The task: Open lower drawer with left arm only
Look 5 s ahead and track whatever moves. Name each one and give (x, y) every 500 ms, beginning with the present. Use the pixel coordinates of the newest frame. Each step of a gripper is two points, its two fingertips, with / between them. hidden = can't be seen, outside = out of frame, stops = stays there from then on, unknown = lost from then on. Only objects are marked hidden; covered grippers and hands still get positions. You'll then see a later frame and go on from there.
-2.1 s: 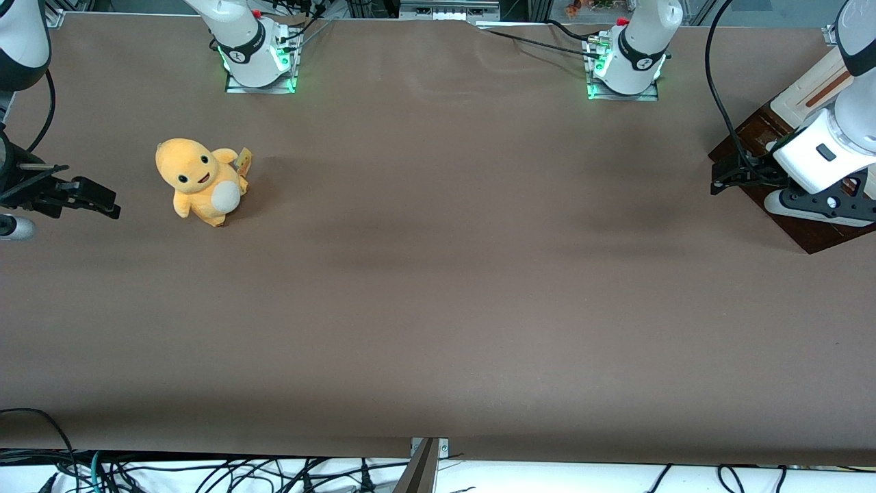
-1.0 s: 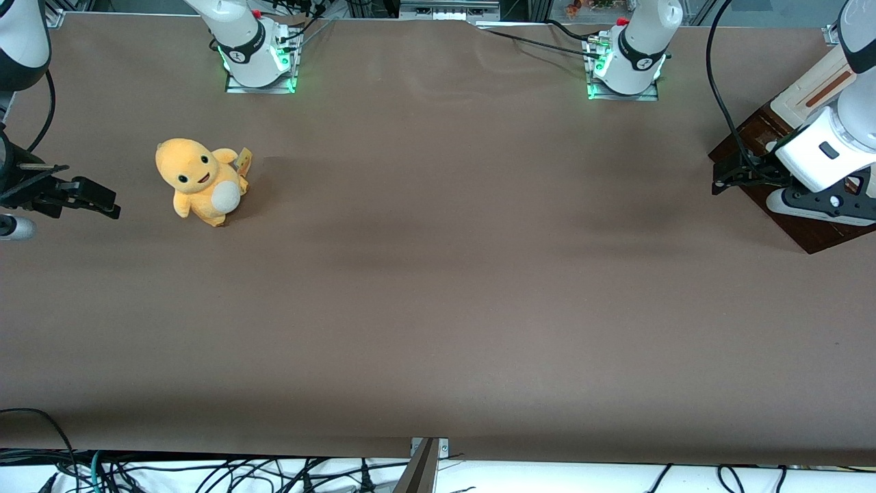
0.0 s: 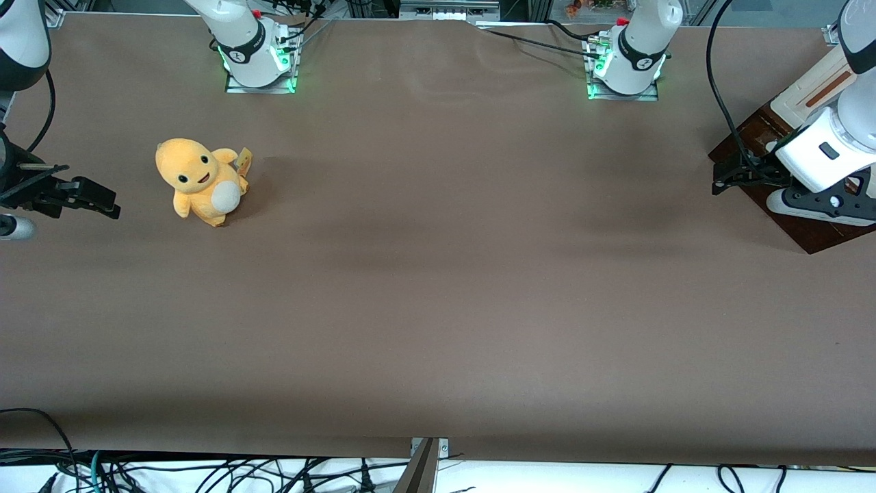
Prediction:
gripper: (715, 190)/(769, 199) (721, 186)/(777, 192) (735, 183)/(794, 175) (712, 186)/(759, 172) (739, 179)/(778, 163) (774, 172)/(811, 153) (774, 176)/(806, 157) (784, 172)/(798, 164) stops

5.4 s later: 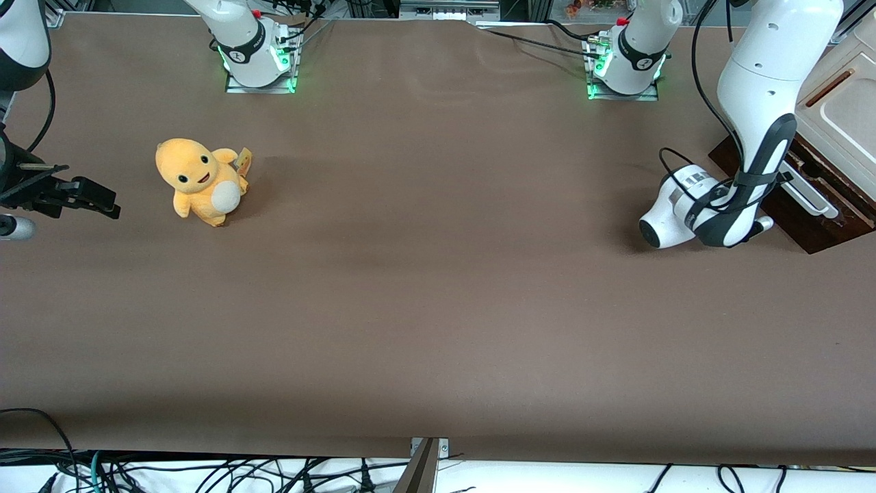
dark wooden drawer with silver handle: (835, 177) (828, 183) (819, 188) (814, 192) stops
gripper: (784, 177)/(790, 174) (775, 185)/(780, 181) (764, 190)/(770, 187) (759, 194)/(764, 190) (759, 194)/(764, 190) (758, 194)/(764, 191) (757, 195)/(762, 192) (743, 198)/(758, 188) (729, 205)/(757, 188) (705, 212)/(747, 192) (678, 201)/(728, 183)

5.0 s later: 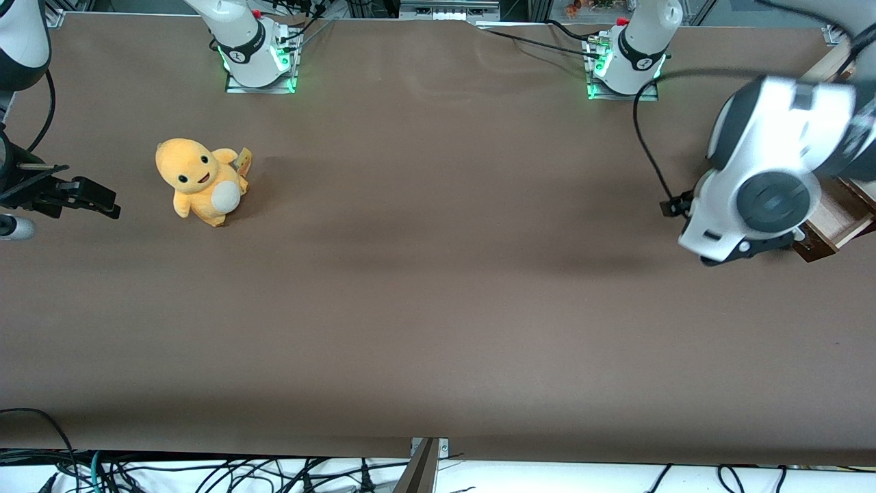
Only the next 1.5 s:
gripper: (677, 200)/(729, 182) (703, 194)/(756, 191) (687, 184)/(738, 185) (688, 185)/(740, 186)

